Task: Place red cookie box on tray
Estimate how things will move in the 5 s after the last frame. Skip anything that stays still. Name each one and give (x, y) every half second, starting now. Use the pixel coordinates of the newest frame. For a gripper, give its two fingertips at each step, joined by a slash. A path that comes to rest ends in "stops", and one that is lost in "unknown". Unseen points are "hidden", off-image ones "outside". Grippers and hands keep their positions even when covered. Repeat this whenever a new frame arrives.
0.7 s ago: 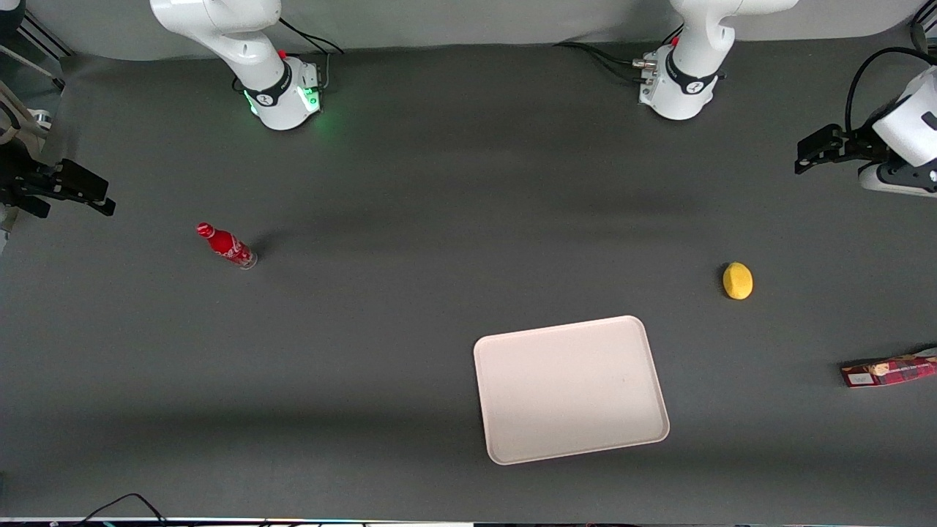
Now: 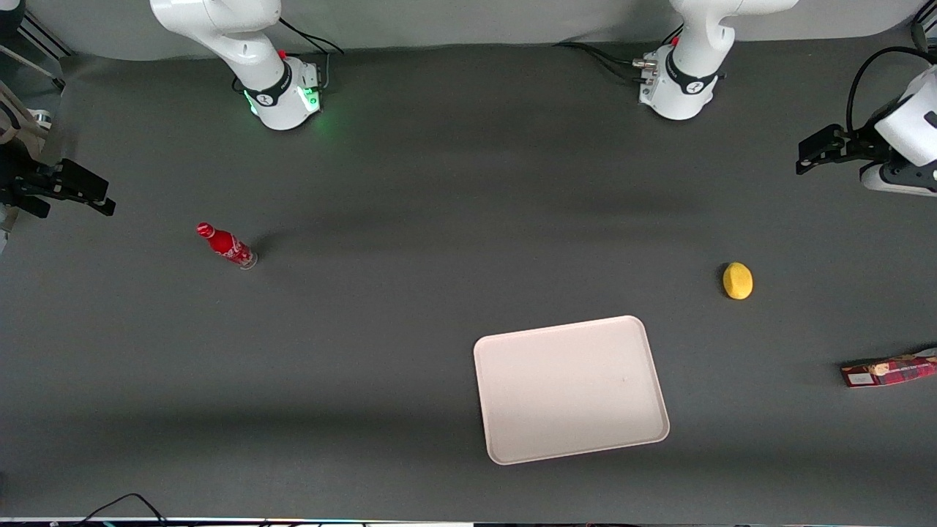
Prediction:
red cookie box: (899, 367) (899, 367) (899, 367) (899, 367) (899, 367) (899, 367) (899, 367) (898, 366) (912, 358) (930, 339) (891, 283)
gripper: (798, 170)/(857, 176) (805, 167)/(864, 172) (809, 167)/(870, 172) (858, 181)/(924, 187) outside outside (905, 338)/outside (892, 347)/(918, 375) (896, 356)/(901, 362) (935, 332)/outside (874, 288)/(884, 289)

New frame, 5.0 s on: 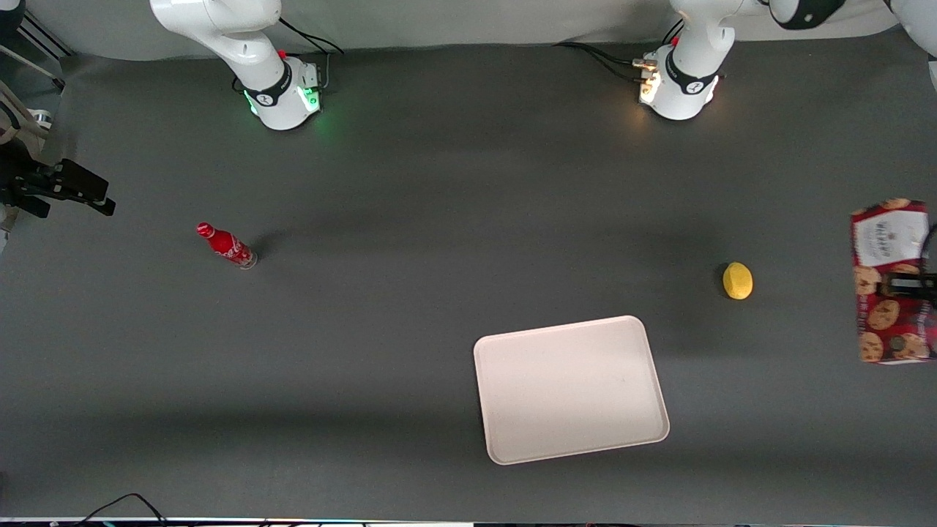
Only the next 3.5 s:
red cookie box: (893, 283) (788, 312) (683, 341) (663, 357) (647, 372) stops
gripper: (876, 289)/(886, 290) (752, 281)/(761, 280) (678, 347)/(685, 346) (654, 377)/(661, 376) (636, 376)/(667, 372) (665, 353)/(710, 350) (752, 306)/(805, 306) (826, 214)/(890, 216)

